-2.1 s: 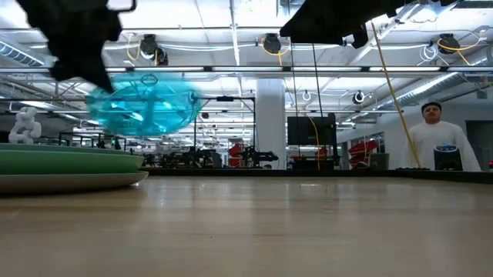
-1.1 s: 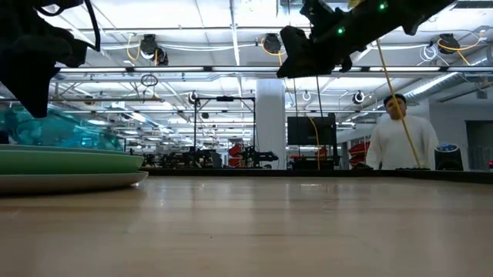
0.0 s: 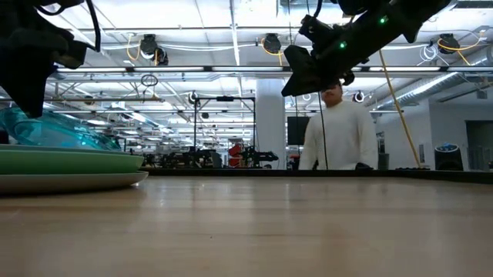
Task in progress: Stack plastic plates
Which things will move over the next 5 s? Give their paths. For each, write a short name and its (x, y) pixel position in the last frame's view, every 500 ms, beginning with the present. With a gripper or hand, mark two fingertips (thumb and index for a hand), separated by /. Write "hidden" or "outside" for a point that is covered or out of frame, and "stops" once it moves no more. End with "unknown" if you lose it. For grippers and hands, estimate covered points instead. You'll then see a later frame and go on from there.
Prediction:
robot's left gripper: (35, 117)/(38, 116) (34, 117)/(37, 115) (33, 122)/(36, 122) (36, 124)/(39, 123) (33, 124)/(41, 123) (62, 120)/(69, 115) (118, 96)/(120, 89) (129, 89)/(131, 84) stops
robot's right gripper: (283, 94)/(292, 94) (283, 94)/(292, 94) (283, 94)/(292, 94) (283, 94)/(292, 94) (283, 93)/(292, 94) (276, 91)/(285, 93) (271, 85)/(277, 96) (398, 68)/(411, 91) outside outside outside

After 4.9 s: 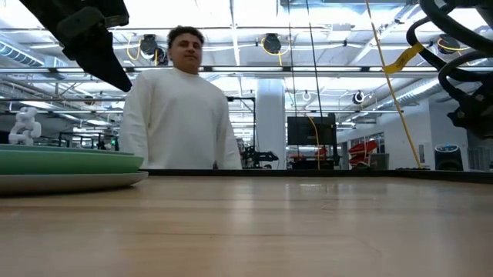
translucent pink plate: hidden hidden (464, 170) (371, 153) (232, 95) (145, 58) (75, 104) (77, 125) (81, 133) (68, 139) (69, 140)
robot's left gripper: (129, 89)/(129, 86) (129, 89)/(129, 86) (129, 89)/(130, 86) (129, 88)/(130, 85) (134, 83)/(136, 82) (144, 33)/(150, 35) (132, 32)/(139, 35) stops
robot's right gripper: outside outside outside (386, 139)/(386, 139) (268, 100)/(268, 100) (191, 83)/(191, 83) (134, 120)/(134, 120) (132, 137)/(132, 137) (136, 141)/(135, 140) (122, 130)/(115, 117) (126, 132)/(121, 117)

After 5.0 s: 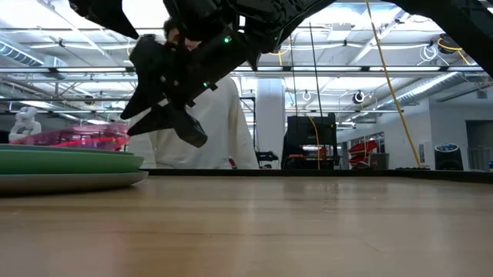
hand on the left: outside outside outside outside outside outside outside outside outside (186, 142)/(211, 155) (159, 101)/(194, 106)
robot's left gripper: (130, 33)/(138, 36) (126, 40)/(134, 40) (124, 40)/(130, 36) (120, 38)/(125, 35) (115, 33)/(118, 27) (111, 34)/(107, 28) outside (169, 23)/(155, 16) (142, 31)/(131, 24) (123, 36)/(117, 29) (116, 51)/(112, 45)
robot's right gripper: (126, 132)/(121, 117) (110, 114)/(113, 104) (121, 125)/(130, 121) (122, 120)/(130, 116) (148, 112)/(151, 110) (226, 105)/(226, 104) (282, 64)/(282, 64) (330, 59)/(330, 59) (354, 70)/(353, 70) (362, 78)/(362, 78) (370, 78)/(370, 79)

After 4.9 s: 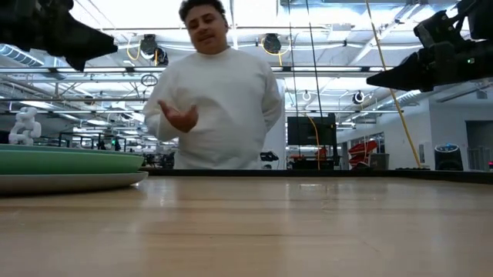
robot's left gripper: (116, 46)/(112, 40) (115, 56)/(112, 49) (124, 80)/(120, 75) stops
robot's right gripper: (368, 80)/(368, 81) (378, 82)/(378, 82) (375, 84)/(374, 84) stops

